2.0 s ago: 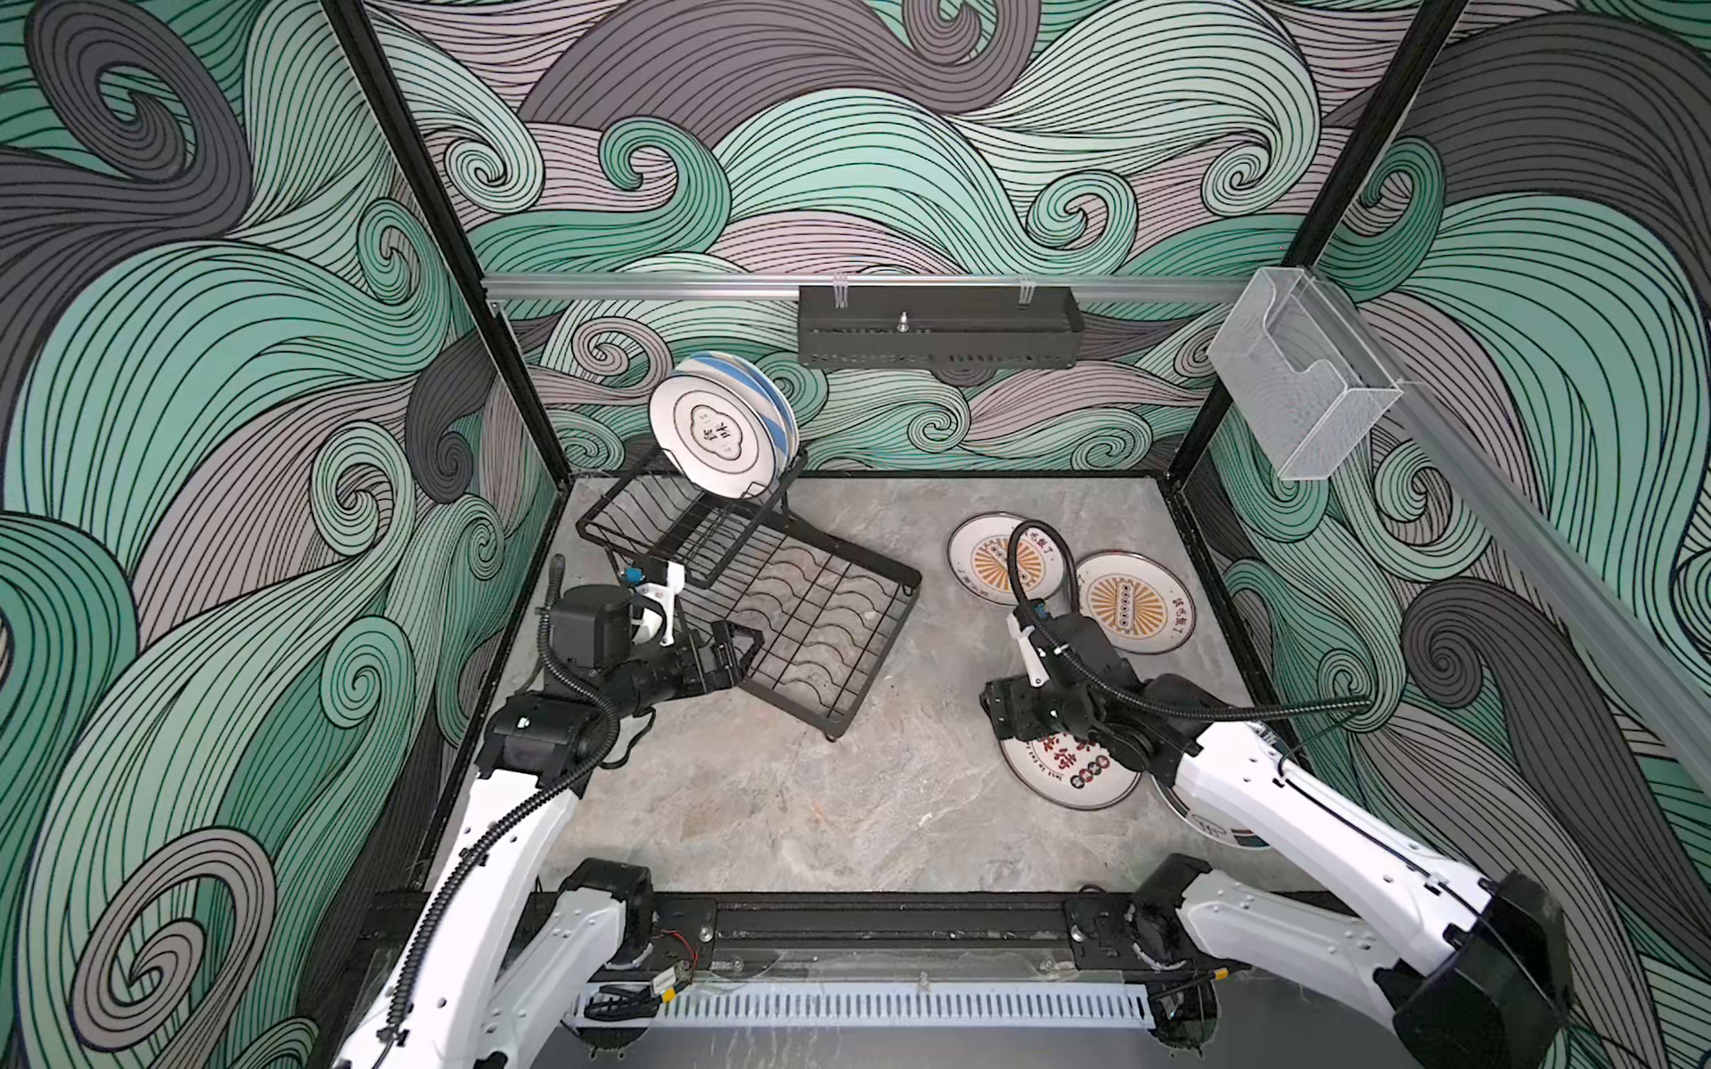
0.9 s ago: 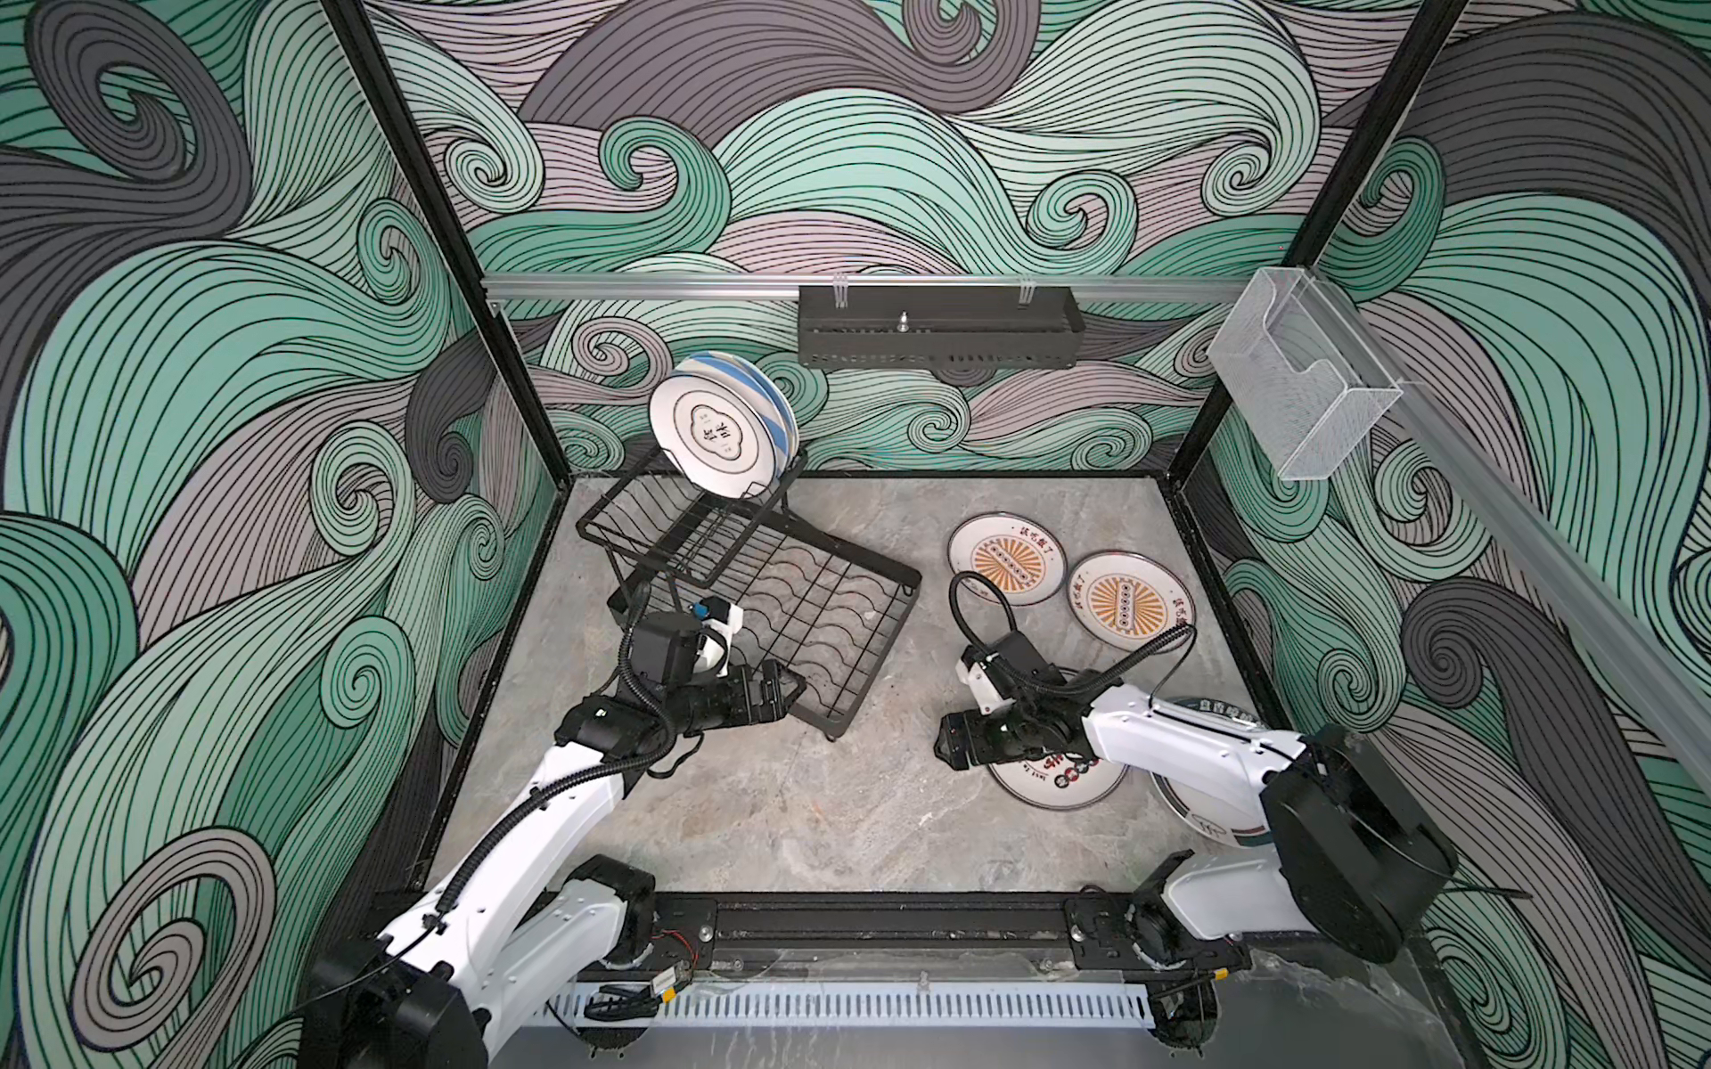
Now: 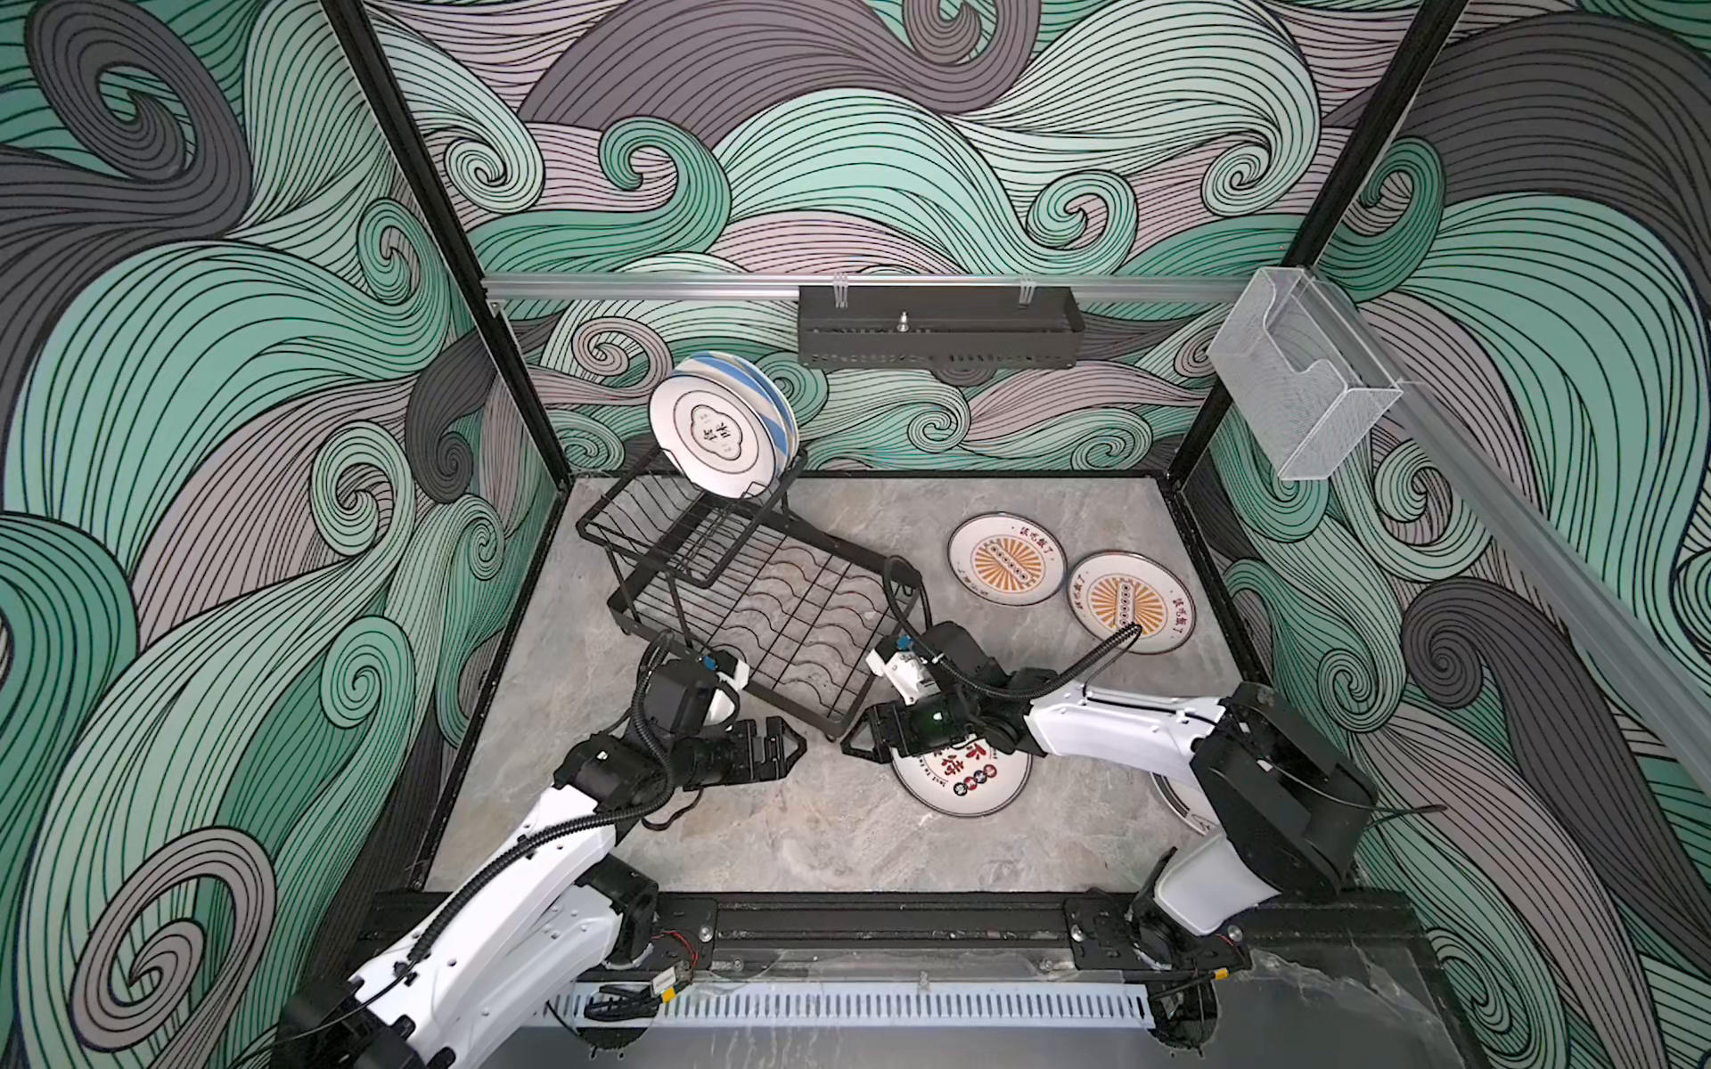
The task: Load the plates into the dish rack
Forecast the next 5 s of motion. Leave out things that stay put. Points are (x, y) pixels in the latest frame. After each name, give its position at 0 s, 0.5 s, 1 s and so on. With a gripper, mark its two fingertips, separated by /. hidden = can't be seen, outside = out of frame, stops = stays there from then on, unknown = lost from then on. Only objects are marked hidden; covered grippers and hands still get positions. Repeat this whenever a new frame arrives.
white plate with red characters: (962, 748) (960, 746) (960, 746) (960, 746) (958, 725) (956, 694) (938, 642) (866, 537) (766, 445) (713, 428) (710, 428)
left gripper: (807, 743)/(786, 775) (829, 751)/(807, 780) (829, 751)/(809, 780) (827, 744)/(808, 773) (812, 720)/(794, 749) (791, 690)/(774, 718) (767, 666)/(750, 692) (743, 660)/(724, 684) stops
right gripper: (842, 740)/(872, 762) (989, 719)/(1013, 748) (999, 747)/(1021, 768) (1002, 755)/(1019, 768) (1005, 731)/(1018, 742) (1010, 698)/(1021, 709) (998, 641)/(1009, 651) (930, 530)/(939, 542) (828, 452)/(833, 467) (764, 454)/(772, 467) (752, 452)/(761, 466)

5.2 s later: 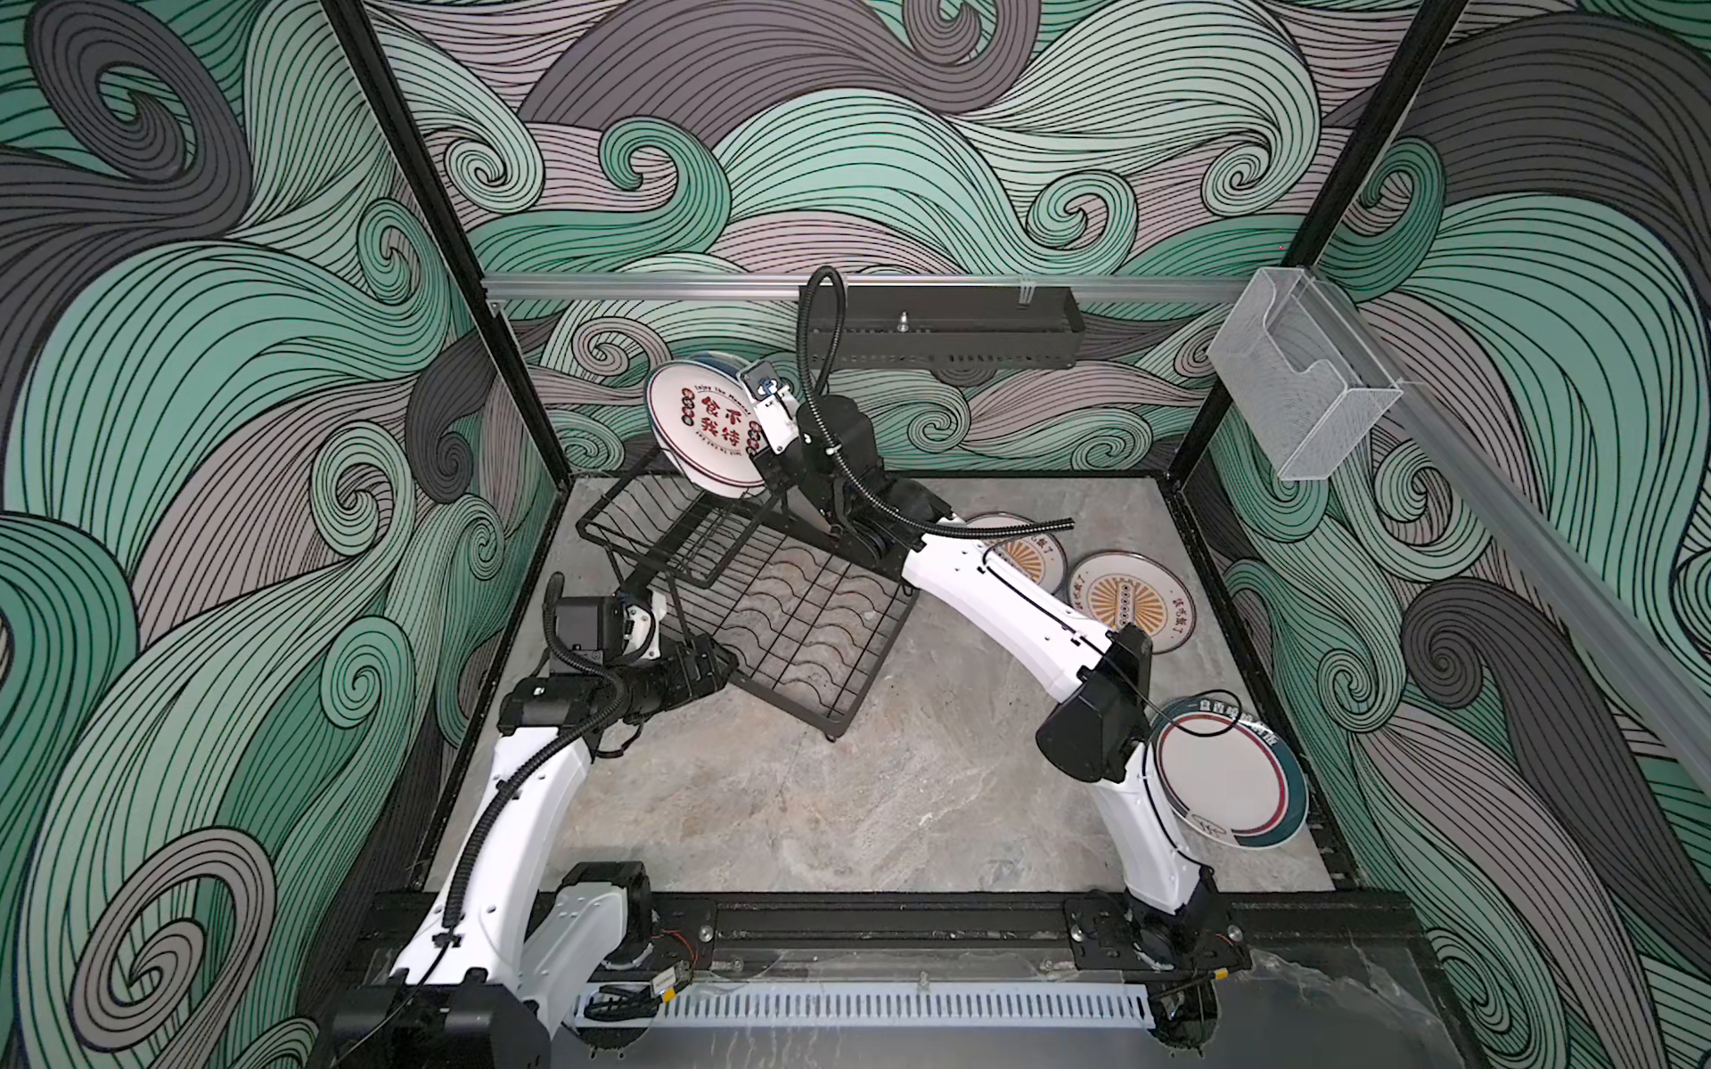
green-rimmed white plate: (1227, 772) (1227, 772) (1227, 772) (1227, 772) (1227, 772) (1227, 772) (1227, 772) (1227, 772) (1227, 772) (1225, 772) (1188, 760)
left gripper: (741, 657)/(724, 684) (741, 657)/(724, 684) (741, 657)/(724, 684) (741, 657)/(724, 684) (742, 655)/(724, 684) (743, 652)/(724, 684) (770, 650)/(749, 686) (803, 661)/(779, 698) stops
right gripper: (749, 452)/(757, 465) (737, 461)/(745, 472) (729, 469)/(737, 479) (725, 470)/(737, 483) (780, 486)/(794, 508) (863, 510)/(879, 546) (1011, 591)/(1024, 632) (1086, 648)/(1090, 689) (1108, 672)/(1098, 707) (1105, 670)/(1090, 704) (1089, 660)/(1073, 692)

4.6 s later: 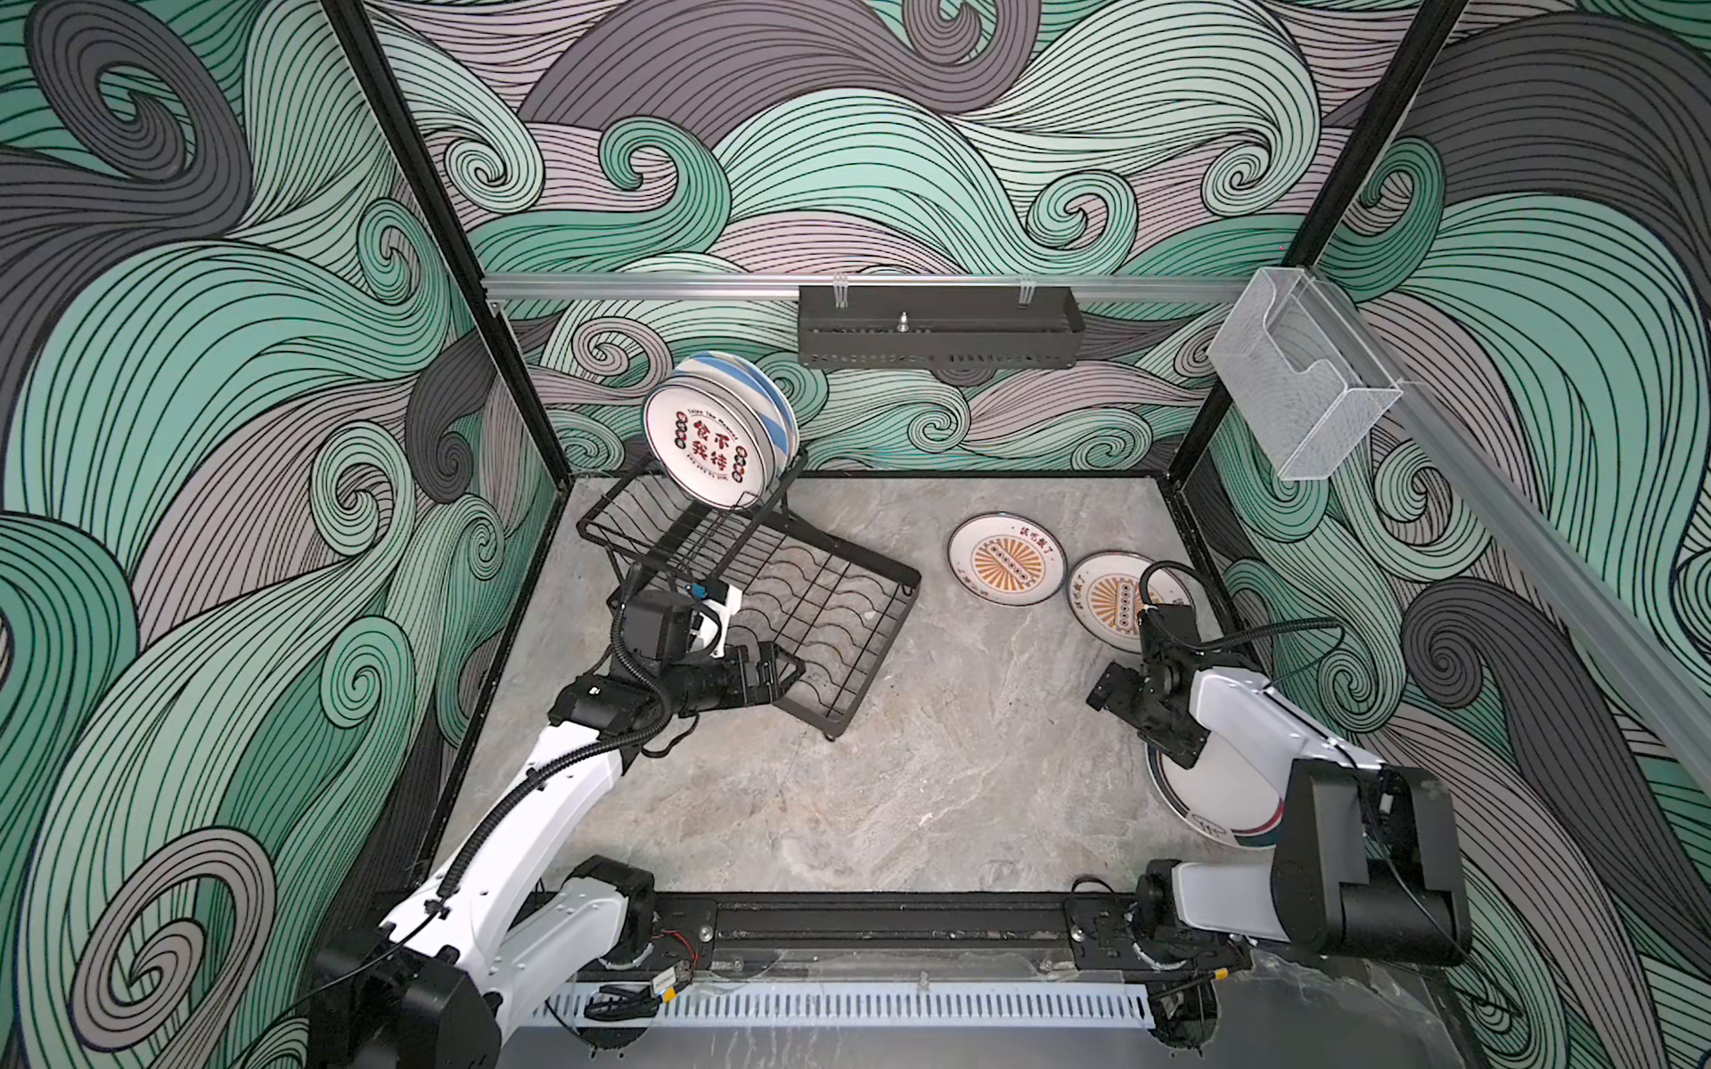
green-rimmed white plate: (1224, 772) (1179, 756) (1123, 747) (1067, 737) (1011, 727) (1011, 727) (1011, 727) (1008, 726) (1000, 719) (1002, 706) (964, 613)
left gripper: (805, 663)/(781, 698) (805, 663)/(781, 698) (805, 663)/(781, 698) (805, 663)/(781, 698) (805, 663)/(781, 698) (805, 663)/(781, 698) (805, 663)/(781, 698) (805, 663)/(781, 698) (803, 663)/(780, 698) (797, 665)/(778, 700) (764, 657)/(747, 688)
right gripper: (1104, 668)/(1088, 703) (1085, 657)/(1069, 690) (1051, 667)/(1048, 698) (1016, 677)/(1027, 707) (981, 687)/(1005, 716) (1023, 715)/(1049, 741) (1046, 731)/(1073, 755) (1044, 732)/(1068, 754) (1052, 740)/(1064, 753) (1056, 724)/(1067, 735) (1025, 622)/(1035, 634)

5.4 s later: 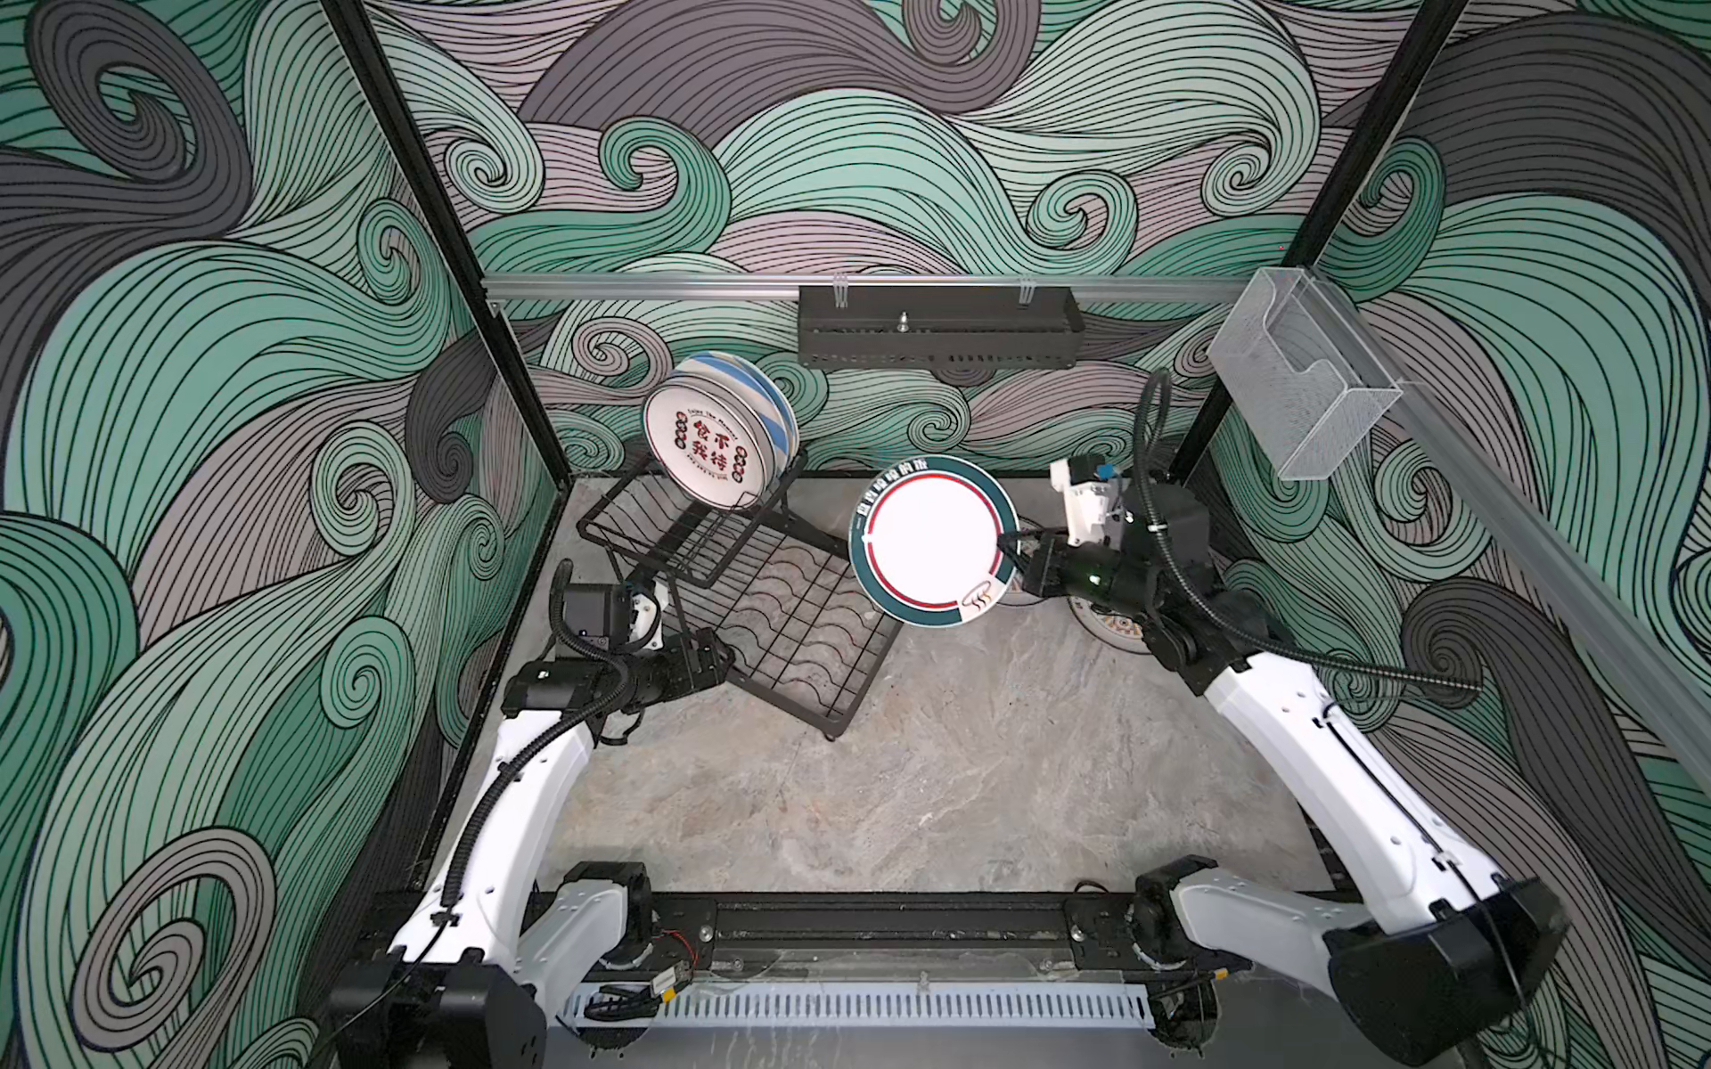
green-rimmed white plate: (933, 540) (826, 486) (719, 433) (700, 432) (693, 439) (691, 443) stops
right gripper: (1000, 540)/(1011, 553) (886, 502)/(896, 516) (773, 465)/(781, 478) (742, 460)/(750, 473) (728, 468)/(737, 480) (723, 472)/(734, 484) (723, 472)/(734, 484) (722, 482)/(733, 493) (730, 486)/(744, 501) (796, 463)/(811, 493) (905, 487)/(915, 524)

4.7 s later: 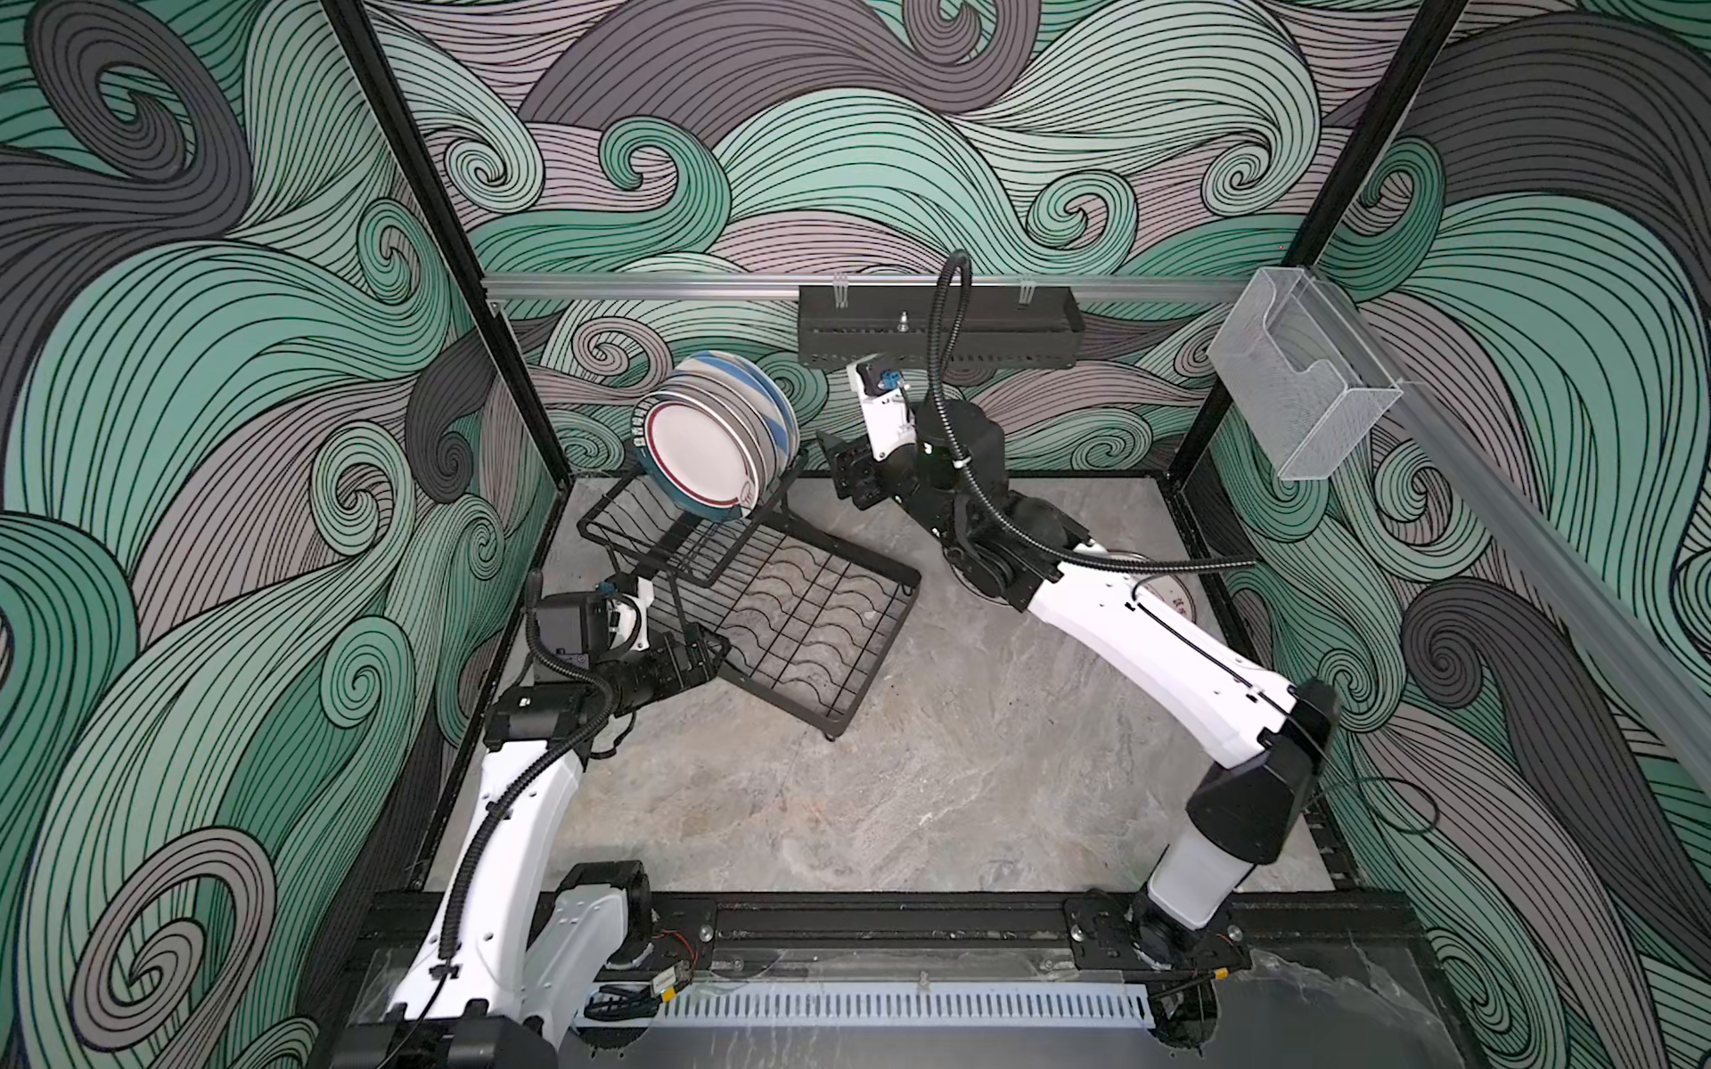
orange sunburst plate: (1131, 601) (1131, 601) (1131, 601) (1131, 601) (1130, 605) (1128, 613) (1126, 620) (1107, 645) (1060, 695) (1008, 729) (987, 735)
left gripper: (732, 644)/(714, 676) (788, 647)/(768, 684) (829, 649)/(807, 690) stops
right gripper: (826, 452)/(842, 489) (974, 518)/(979, 555) (1077, 566)/(1074, 604) (1055, 563)/(1052, 602) (1042, 567)/(1039, 607) (1040, 579)/(1037, 620) (1038, 592)/(1035, 632) (1018, 623)/(1013, 663) (967, 669)/(958, 710) (912, 699)/(901, 738) (920, 702)/(931, 737)

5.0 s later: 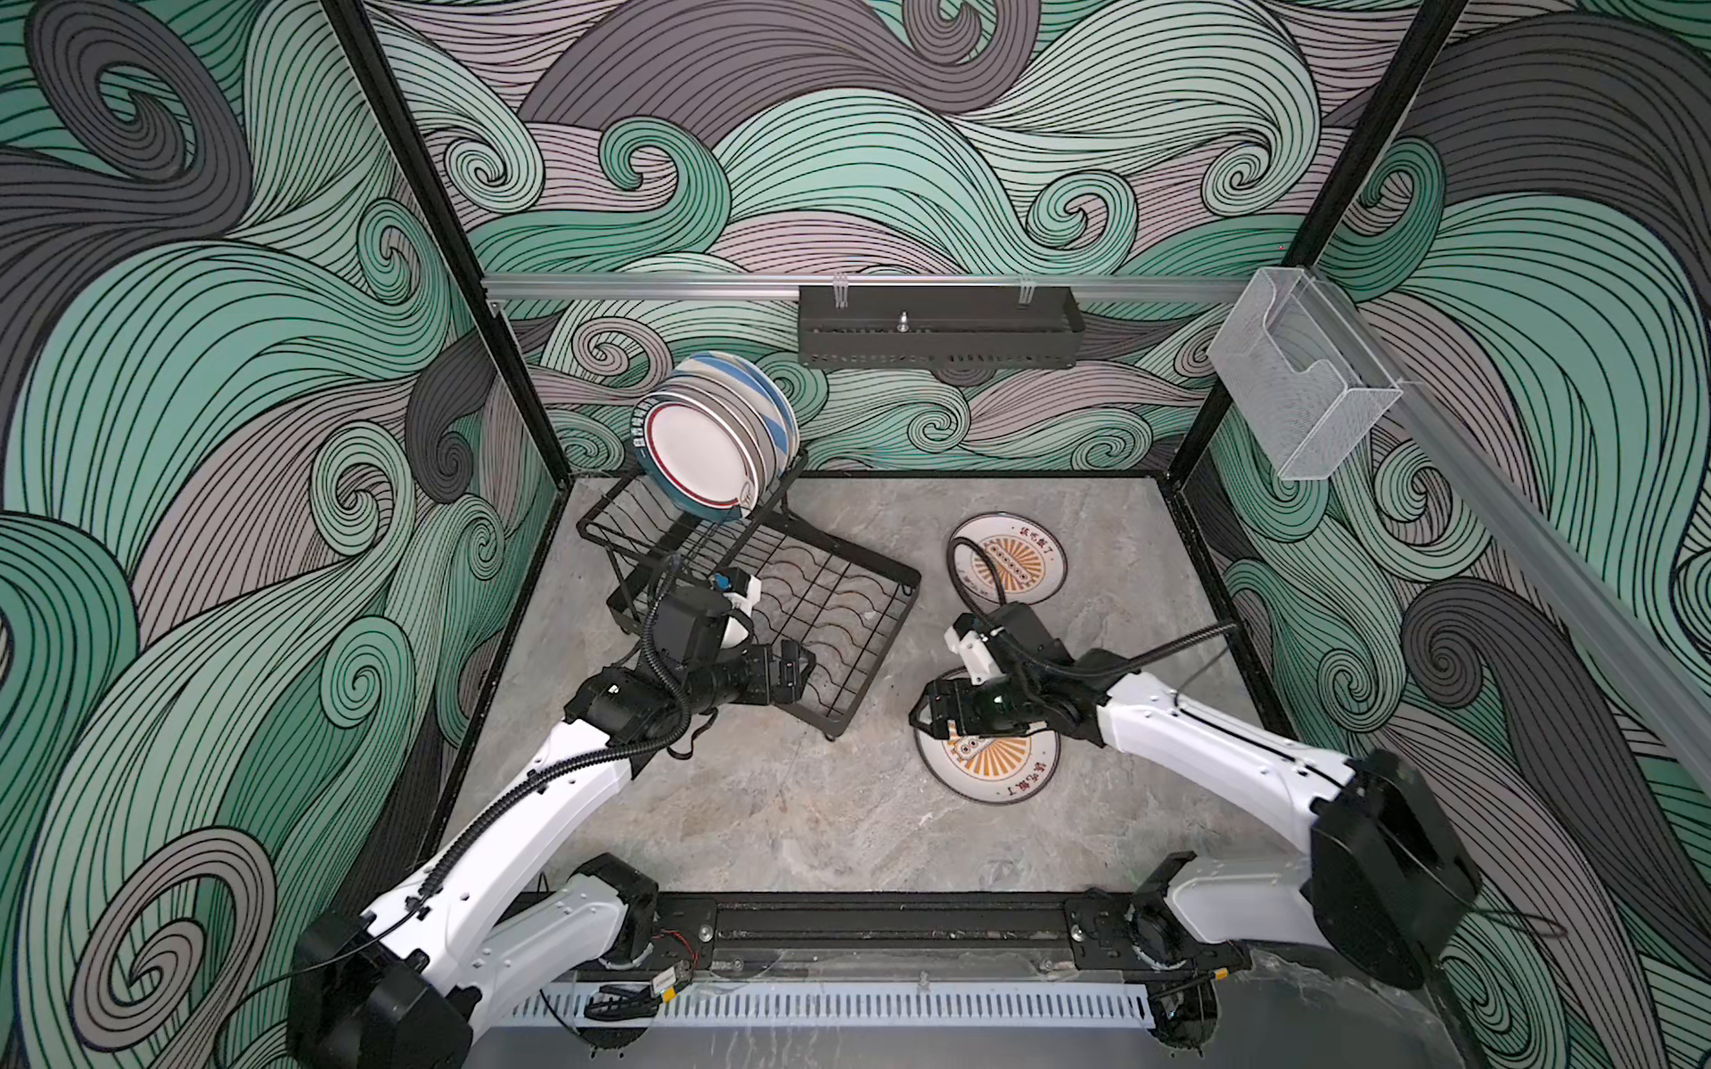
orange sunburst plate: (987, 735) (987, 735) (987, 735) (985, 734) (981, 732) (977, 712) (967, 648) (876, 531) (763, 463) (708, 443) (694, 443)
left gripper: (818, 655)/(799, 698) (816, 657)/(797, 699) (815, 660)/(797, 702) (815, 663)/(797, 703) (813, 663)/(797, 703) (790, 661)/(774, 698) (760, 678)/(746, 710) stops
right gripper: (914, 700)/(925, 735) (996, 733)/(1017, 762) (1027, 746)/(1049, 770) (1025, 745)/(1044, 764) (1032, 751)/(1043, 762) (1032, 724)/(1043, 734) (1027, 650)/(1037, 662) (941, 526)/(951, 540) (832, 473)/(840, 489) (754, 471)/(765, 483) (730, 475)/(738, 486)

